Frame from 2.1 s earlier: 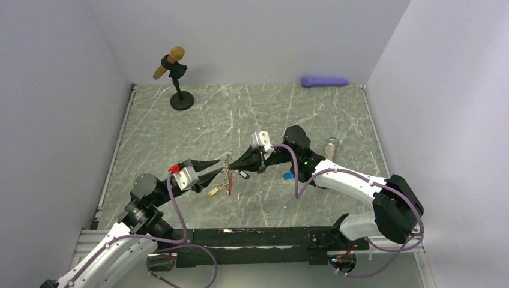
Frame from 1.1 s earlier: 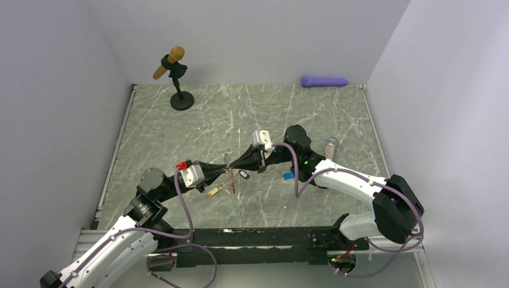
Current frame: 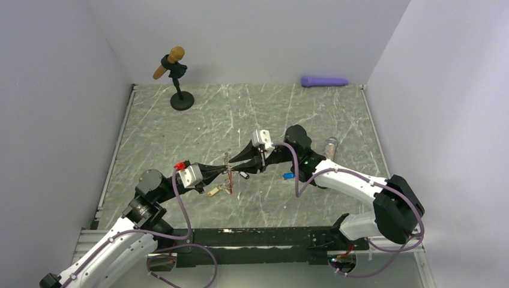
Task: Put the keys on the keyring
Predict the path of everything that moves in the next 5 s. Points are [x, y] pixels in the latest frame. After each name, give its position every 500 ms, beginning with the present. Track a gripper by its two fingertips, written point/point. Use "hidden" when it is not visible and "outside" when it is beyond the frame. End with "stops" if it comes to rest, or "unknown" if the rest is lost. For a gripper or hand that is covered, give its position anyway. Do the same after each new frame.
robot's right gripper: [229, 169]/[228, 162] [240, 166]/[238, 152] [250, 166]/[249, 152] [246, 167]/[245, 149] [240, 189]/[235, 171] [236, 191]/[231, 172] [234, 187]/[231, 172] [236, 192]/[234, 185] [243, 186]/[241, 175] [256, 171]/[256, 156] [287, 174]/[289, 158]

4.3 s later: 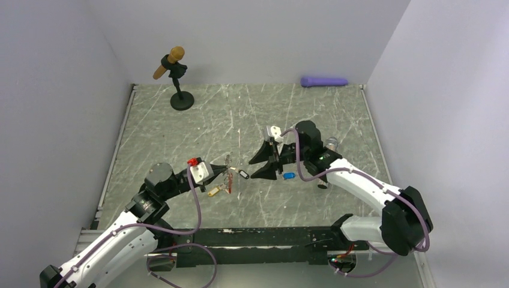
robot's right gripper: [250, 176]/[249, 163] [280, 173]/[281, 157] [292, 193]/[291, 176] [295, 186]/[296, 171] [294, 184]/[294, 171] [290, 184]/[289, 174] [287, 179]/[287, 170] [285, 179]/[285, 172] stops

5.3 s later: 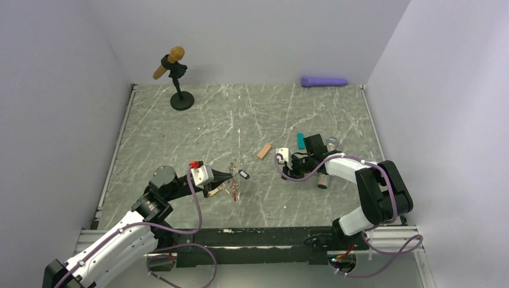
metal keyring with red handle: [235, 181] [235, 181] [235, 181] [235, 181] [235, 180] [235, 178] [236, 171] [243, 164] stops
key with blue tag: hidden hidden hidden [286, 177] [279, 169] [267, 158] [258, 163] [254, 157] [250, 162] stops
robot's left gripper: [232, 175]/[232, 175] [232, 175]/[232, 175] [232, 175]/[232, 175] [232, 175]/[232, 175] [232, 176]/[232, 176] [234, 171]/[234, 171] [234, 164]/[234, 164] [239, 156]/[239, 156] stops
robot's right gripper: [282, 177]/[282, 174] [282, 177]/[282, 175] [282, 176]/[282, 175] [282, 176]/[282, 176] [280, 165]/[280, 165] [265, 155]/[265, 155] [257, 158]/[257, 158] [252, 154]/[252, 154] stops

